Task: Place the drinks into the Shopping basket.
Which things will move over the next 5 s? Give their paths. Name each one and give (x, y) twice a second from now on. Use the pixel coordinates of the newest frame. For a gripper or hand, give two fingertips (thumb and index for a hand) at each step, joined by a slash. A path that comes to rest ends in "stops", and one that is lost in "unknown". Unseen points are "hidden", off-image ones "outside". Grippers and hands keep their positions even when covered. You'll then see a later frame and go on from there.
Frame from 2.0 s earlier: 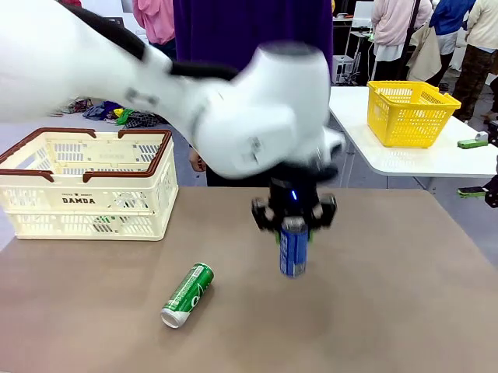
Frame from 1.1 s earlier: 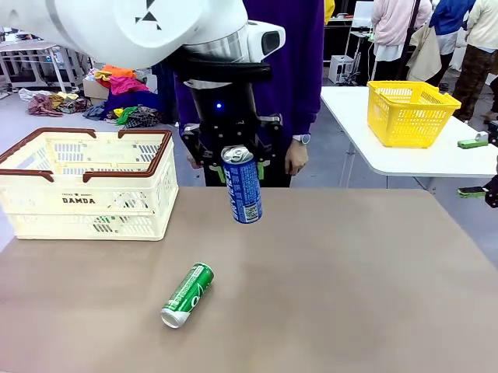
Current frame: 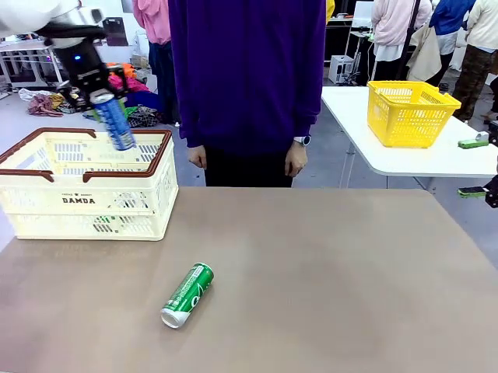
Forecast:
blue drink can: (114, 122) (58, 138) (55, 145) (60, 158) (71, 176) (71, 185) (73, 190) stops
hand on the left: (205, 169)/(200, 166) (205, 169)/(201, 167) (205, 168)/(200, 166) (203, 167)/(197, 165) (198, 166)/(193, 165) (198, 169)/(193, 167) (198, 168)/(193, 166) (199, 168)/(194, 167) (199, 168)/(194, 166) (202, 168)/(197, 166) (184, 167)/(180, 164)
hand on the right: (286, 174)/(293, 176) (286, 174)/(292, 175) (286, 172)/(291, 173) (282, 171)/(288, 173) (277, 172)/(283, 173) (275, 170)/(282, 172) (278, 170)/(284, 171) (281, 172)/(288, 173) (286, 174)/(293, 175) (286, 178)/(293, 179) (296, 179)/(302, 180)
robot's left gripper: (127, 112)/(105, 120) (65, 130)/(42, 138) (59, 137)/(36, 145) (83, 154)/(60, 158) (82, 170)/(60, 174) (78, 179)/(57, 181) (81, 175)/(52, 178) (76, 154)/(41, 161) (39, 90)/(20, 117) outside outside

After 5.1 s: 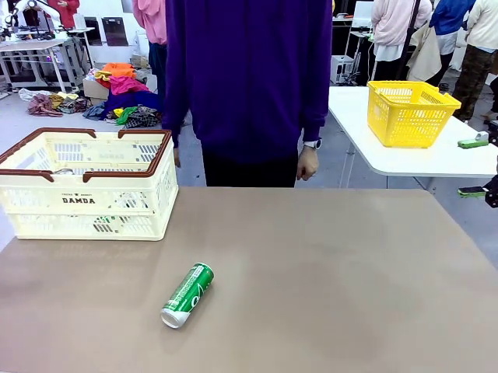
hand on the left: (179, 166)/(176, 164) (198, 161)/(193, 162) (202, 158)/(197, 158) outside outside outside outside outside outside outside outside
hand on the right: (298, 179)/(304, 180) (295, 173)/(300, 175) (296, 168)/(300, 167) outside outside outside outside outside outside outside outside
robot's left gripper: outside outside outside (41, 182)/(34, 203) (150, 257)/(127, 247) (190, 264)/(162, 251) (205, 264)/(178, 245) (207, 269)/(179, 253) (210, 289)/(180, 274) (207, 309)/(177, 291) (207, 308)/(181, 294)

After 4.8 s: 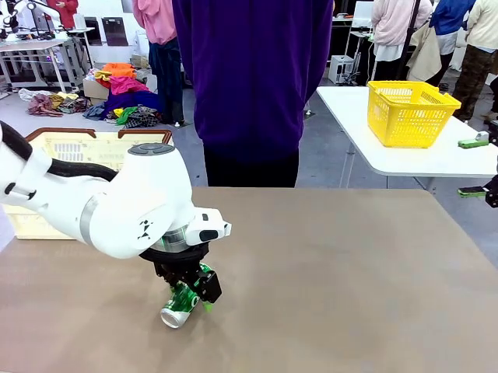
green and white drink can: (188, 295) (188, 289) (189, 284) (142, 211) (137, 213) (122, 159) (108, 136) (97, 158) (90, 177) (90, 209) (90, 215)
robot's left gripper: (209, 310)/(179, 292) (203, 307)/(185, 297) (201, 300)/(182, 290) (163, 227)/(144, 224) (153, 221)/(132, 220) (135, 164)/(113, 168) (126, 134)/(107, 137) (112, 160)/(93, 161) (106, 180)/(87, 180) (105, 182)/(80, 183) (107, 174)/(74, 174)

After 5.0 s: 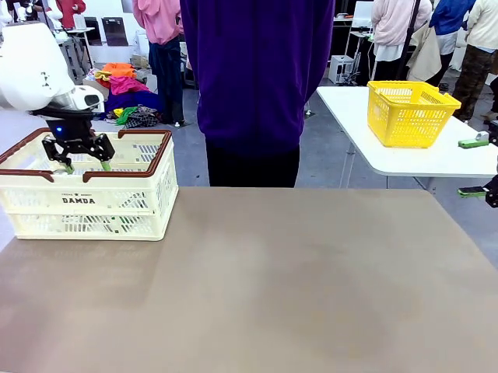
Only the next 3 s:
robot's left gripper: (107, 174)/(74, 174) (103, 155)/(68, 162) (52, 158)/(30, 189) (43, 167)/(39, 205) (35, 167)/(30, 204) stops

